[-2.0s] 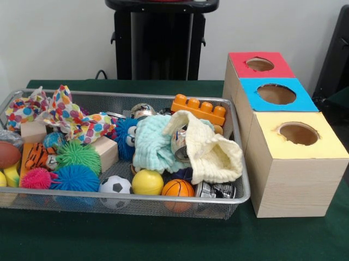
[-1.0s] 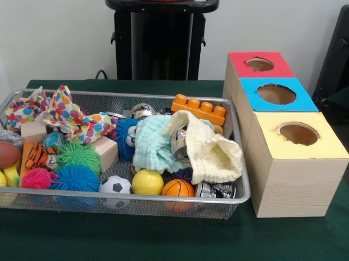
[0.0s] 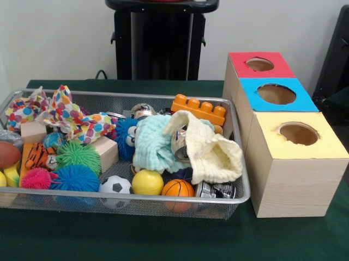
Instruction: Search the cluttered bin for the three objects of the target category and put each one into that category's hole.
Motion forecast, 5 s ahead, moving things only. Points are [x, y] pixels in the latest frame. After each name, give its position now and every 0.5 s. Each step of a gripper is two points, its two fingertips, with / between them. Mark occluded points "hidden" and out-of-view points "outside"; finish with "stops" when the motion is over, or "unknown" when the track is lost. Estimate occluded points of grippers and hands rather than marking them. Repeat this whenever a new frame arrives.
crushed clear plastic bottle: [8, 144] [8, 144] [8, 144] [8, 143] [8, 142] [8, 140] stops
brown toy football: [4, 155] [4, 155] [4, 155] [4, 155] [6, 154] [9, 151] [12, 149] [9, 154] stops
gripper: outside outside outside outside outside outside outside outside outside [15, 114]/[15, 114] [28, 121]/[28, 121]

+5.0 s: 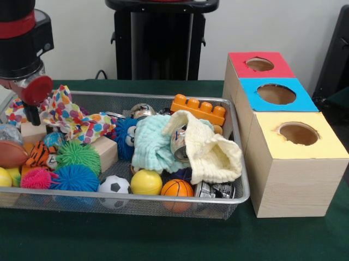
gripper: [28, 121]/[28, 121] [32, 130]/[32, 130] [41, 138]/[41, 138] [31, 140]/[31, 140] [6, 137]/[6, 137] outside outside outside outside outside [4, 129]/outside

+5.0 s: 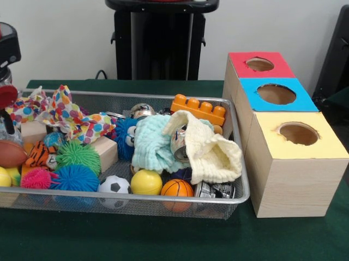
gripper: [4, 129]/outside [16, 134]/[4, 123] [16, 137]/[5, 126] [16, 137]/[5, 126] [18, 138]/[8, 126] [28, 140]/[27, 126] [24, 134]/[30, 120] [9, 128]/[16, 115] outside/[3, 109] outside outside

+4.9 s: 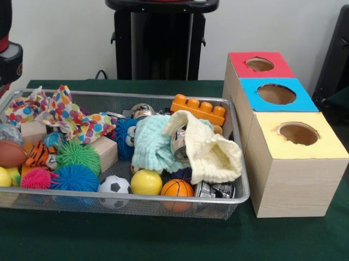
gripper: outside outside outside outside outside outside outside/[2, 122] [9, 128]/[17, 115] [12, 129]/[19, 116] [9, 133]/[17, 120] [6, 138]/[14, 125]

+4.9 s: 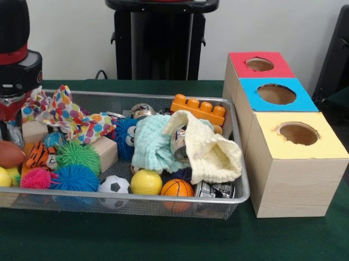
crushed clear plastic bottle: [9, 138] [10, 140] [11, 141] [11, 141] [11, 142] [11, 143] [10, 141] [7, 122] [9, 74] [18, 55] [38, 58]
brown toy football: [7, 154] [7, 154] [8, 153] [8, 153] [7, 153] [8, 152] [7, 153] [7, 152] [11, 146] stops
gripper: [7, 137]/[15, 124] [3, 139]/[12, 127] [4, 146]/[12, 133] [4, 147]/[12, 134] [4, 147]/[12, 135] [5, 144]/[10, 137] [5, 146]/[10, 139] outside/[1, 120] outside/[2, 73] outside [19, 60]/[24, 53]

